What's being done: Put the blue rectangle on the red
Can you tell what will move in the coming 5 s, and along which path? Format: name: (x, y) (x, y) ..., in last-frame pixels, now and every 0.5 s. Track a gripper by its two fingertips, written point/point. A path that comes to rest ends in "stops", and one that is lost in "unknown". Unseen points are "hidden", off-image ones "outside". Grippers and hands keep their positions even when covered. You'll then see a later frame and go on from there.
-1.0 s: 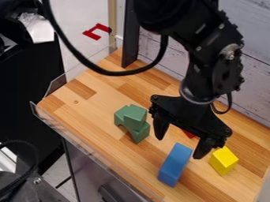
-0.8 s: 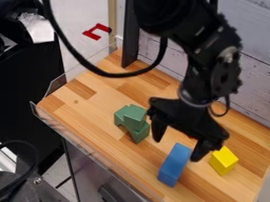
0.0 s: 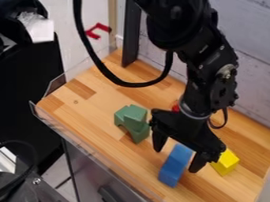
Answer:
blue rectangular block: (175, 165) (175, 165) (175, 165) (175, 159) (172, 135) (186, 107) (200, 79) (188, 94) (191, 106) (192, 107) (189, 110)
black robot gripper: (157, 151)/(192, 172) (157, 158)/(191, 177) (155, 163)/(188, 180) (162, 159)/(185, 170) (157, 136)/(186, 141) (173, 110)/(201, 111) (189, 84)/(216, 80) (181, 100)/(203, 92) (187, 112)/(205, 102) (188, 112)/(207, 103) (185, 115)/(203, 106)

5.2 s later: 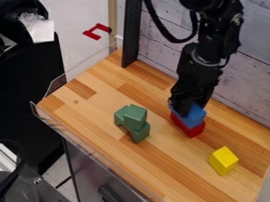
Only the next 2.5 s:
black robot gripper: (184, 116)/(202, 107) (186, 116)/(204, 107) (180, 116)/(202, 104) (173, 117)/(198, 102) (170, 122)/(199, 103) (161, 129)/(200, 125)

